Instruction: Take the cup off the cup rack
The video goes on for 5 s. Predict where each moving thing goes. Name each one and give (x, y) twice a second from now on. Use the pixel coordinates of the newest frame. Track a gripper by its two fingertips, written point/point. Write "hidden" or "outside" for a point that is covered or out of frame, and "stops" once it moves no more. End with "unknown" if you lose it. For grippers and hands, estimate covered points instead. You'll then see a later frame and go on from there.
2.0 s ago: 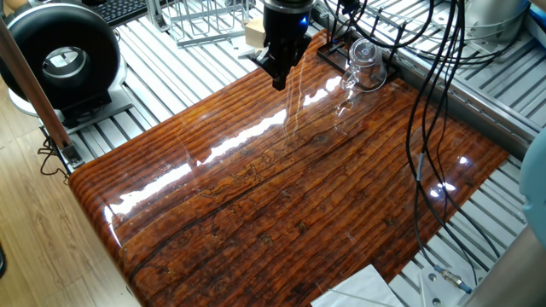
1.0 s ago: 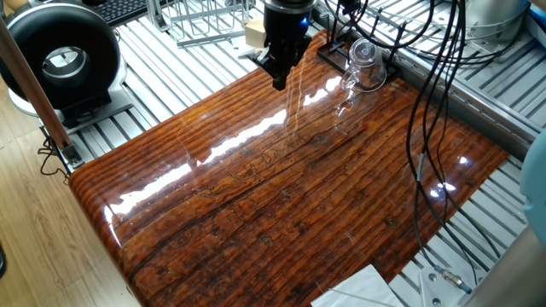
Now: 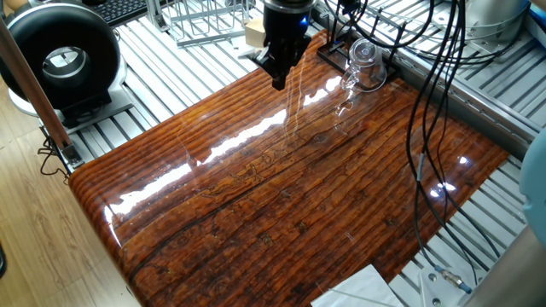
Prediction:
gripper: (277, 87)/(277, 87) (278, 86)/(278, 86) (282, 71)/(283, 71) (268, 41)/(269, 41) (269, 28)/(269, 28) (285, 42)/(285, 41) (308, 34)/(308, 34) (314, 30)/(314, 30) stops

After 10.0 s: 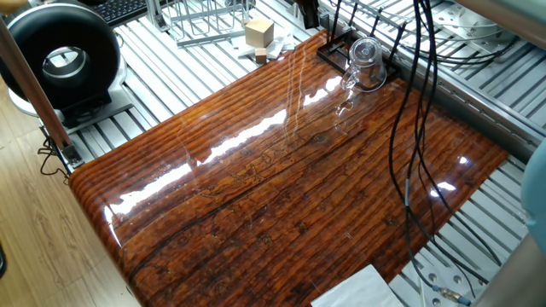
gripper: (313, 20)/(313, 20) (320, 28)/(320, 27) (326, 35)/(326, 34) (329, 35)/(329, 35) (334, 35)/(334, 35) (338, 30)/(338, 30) (343, 41)/(343, 41) (340, 49)/(340, 48) (334, 51)/(334, 51) (331, 50)/(331, 50) (328, 52)/(328, 52)

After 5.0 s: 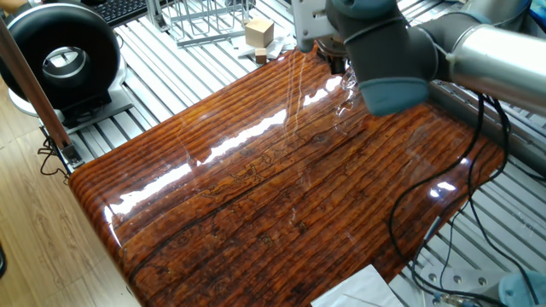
gripper: (328, 52)/(328, 52) (329, 61)/(327, 50) (334, 70)/(326, 46) (337, 73)/(326, 51) (341, 79)/(326, 53) (345, 83)/(331, 56) (346, 84)/(333, 57) (345, 84)/(333, 57) (351, 82)/(336, 54) (364, 75)/(349, 49) (383, 67)/(364, 42)

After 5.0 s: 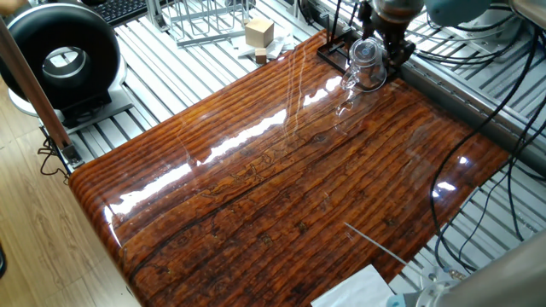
gripper: (384, 66)/(365, 41) (382, 61)/(364, 41) (378, 61)/(358, 38) (374, 63)/(354, 39) (373, 62)/(355, 37) (372, 63)/(353, 38) (371, 62)/(351, 37) stops

